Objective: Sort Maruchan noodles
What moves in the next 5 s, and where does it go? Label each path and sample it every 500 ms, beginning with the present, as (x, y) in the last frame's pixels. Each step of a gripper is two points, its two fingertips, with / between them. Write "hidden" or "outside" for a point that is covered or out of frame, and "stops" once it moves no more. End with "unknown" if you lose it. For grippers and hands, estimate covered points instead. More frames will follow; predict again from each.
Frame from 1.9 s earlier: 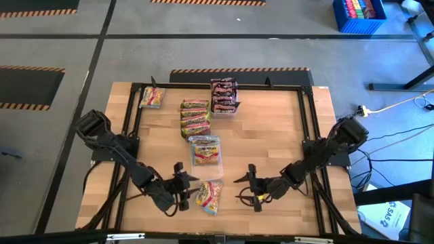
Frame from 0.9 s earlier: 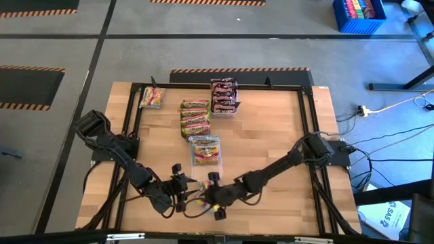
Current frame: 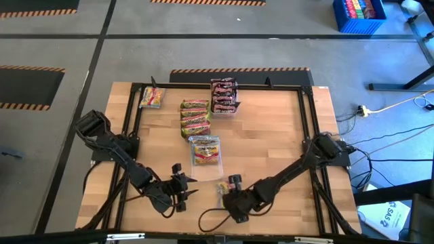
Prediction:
yellow and blue noodle packet: (226, 197) (231, 193) (236, 190) (239, 188) (239, 188) (239, 187) (239, 190) (238, 199) (238, 205) stops
robot's left gripper: (197, 182)/(199, 190) (200, 186)/(201, 195) (213, 199)/(212, 207) (231, 201)/(231, 209) (230, 198)/(229, 206) (229, 194)/(229, 202) stops
robot's right gripper: (228, 199)/(228, 198) (237, 192)/(237, 191) (243, 191)/(243, 189) (251, 171)/(251, 169) (244, 182)/(244, 181) (249, 192)/(249, 190) (238, 165)/(239, 163) (248, 197)/(248, 195) (247, 197)/(247, 195) (240, 194)/(241, 180) (237, 200)/(236, 184)

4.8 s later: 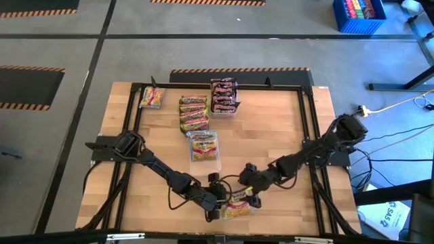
yellow and blue noodle packet: (238, 205) (237, 206) (237, 206) (237, 204) (236, 204) (233, 200) (232, 190) stops
robot's left gripper: (228, 194)/(229, 202) (228, 194)/(228, 202) (228, 194)/(228, 202) (224, 195)/(224, 203) (208, 200)/(207, 208) (206, 197)/(206, 205) (209, 193)/(209, 202) (210, 190)/(210, 198) (211, 187)/(212, 199) (216, 178)/(219, 191) (224, 173)/(226, 186)
robot's right gripper: (239, 199)/(239, 182) (237, 202)/(237, 187) (238, 200)/(238, 190) (237, 197)/(237, 193) (237, 198)/(237, 196) (234, 193)/(234, 193) (235, 187)/(235, 187) stops

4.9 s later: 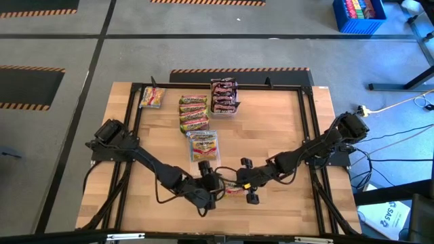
yellow and blue noodle packet: (233, 187) (233, 186) (233, 186) (232, 186) (231, 185) (231, 185) (228, 183) (225, 182) (224, 181) (220, 174) (213, 167)
robot's left gripper: (222, 175)/(224, 188) (231, 177)/(231, 189) (231, 180)/(231, 190) (230, 184)/(230, 188) (230, 183)/(230, 187) (230, 184)/(230, 187) (229, 183)/(228, 187) (224, 181)/(223, 185) (223, 181)/(223, 183) (221, 176)/(221, 179) (212, 165)/(212, 168)
robot's right gripper: (234, 186)/(234, 186) (234, 186)/(234, 186) (233, 186)/(233, 186) (232, 187)/(232, 186) (242, 193)/(240, 185) (248, 196)/(247, 190) (252, 198)/(251, 191) (254, 194)/(253, 188) stops

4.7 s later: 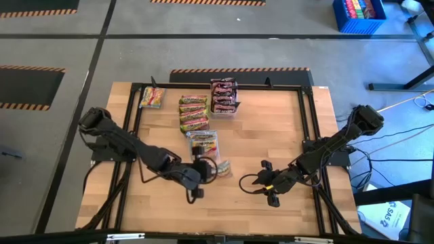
yellow and blue noodle packet: (218, 170) (210, 165) (208, 159) (207, 155) (204, 154) (202, 153) stops
robot's left gripper: (216, 171)/(216, 173) (210, 162)/(210, 164) (206, 155)/(206, 158) (202, 155)/(202, 157) (198, 153)/(198, 156) (197, 152)/(196, 155) (197, 152)/(197, 155) (197, 152)/(197, 155) (196, 151)/(196, 153) (195, 149)/(195, 152) (199, 150)/(199, 153)

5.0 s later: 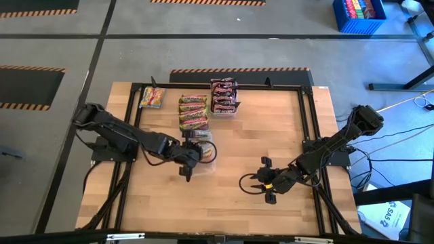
yellow and blue noodle packet: (153, 97) (153, 97) (153, 97) (153, 97) (153, 97) (153, 97) (153, 97) (153, 100) (153, 113) (152, 124) (152, 133)
robot's left gripper: (199, 150)/(199, 153) (201, 152)/(201, 155) (200, 154)/(200, 160) (189, 144)/(190, 153) (164, 113)/(170, 119) (154, 100)/(161, 103) (157, 92)/(163, 95) (157, 97)/(160, 99) (158, 112)/(161, 114) (159, 123)/(162, 125) (159, 133)/(162, 136)
robot's right gripper: (251, 186)/(251, 180) (251, 186)/(251, 180) (251, 186)/(251, 180) (251, 186)/(251, 180) (249, 182)/(250, 175) (248, 176)/(249, 170) (243, 157)/(244, 151) (242, 153)/(244, 146) (242, 160)/(243, 154) (243, 164)/(243, 158) (243, 166)/(243, 160)

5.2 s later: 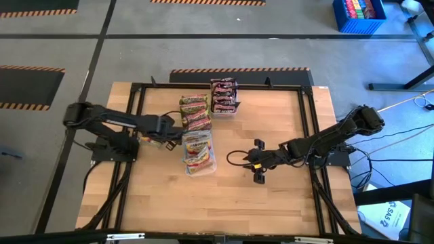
yellow and blue noodle packet: (153, 136) (153, 140) (158, 154) (170, 184) (190, 203) (208, 201) (213, 199) (211, 199) (213, 199) (214, 200) (217, 203)
robot's left gripper: (160, 132)/(162, 135) (152, 127)/(155, 129) (154, 149)/(157, 152) (163, 180)/(164, 184) (182, 198)/(182, 202) (205, 195)/(205, 199) (206, 196)/(206, 200) (199, 204)/(199, 208) (205, 202)/(205, 206) (211, 203)/(211, 208) (212, 203)/(212, 207)
robot's right gripper: (243, 166)/(243, 160) (243, 166)/(243, 160) (243, 166)/(243, 160) (243, 168)/(243, 162) (244, 172)/(244, 166) (239, 186)/(238, 180) (235, 192)/(237, 181) (228, 196)/(233, 189) (223, 200)/(228, 192) (219, 202)/(223, 192) (220, 213)/(220, 201)

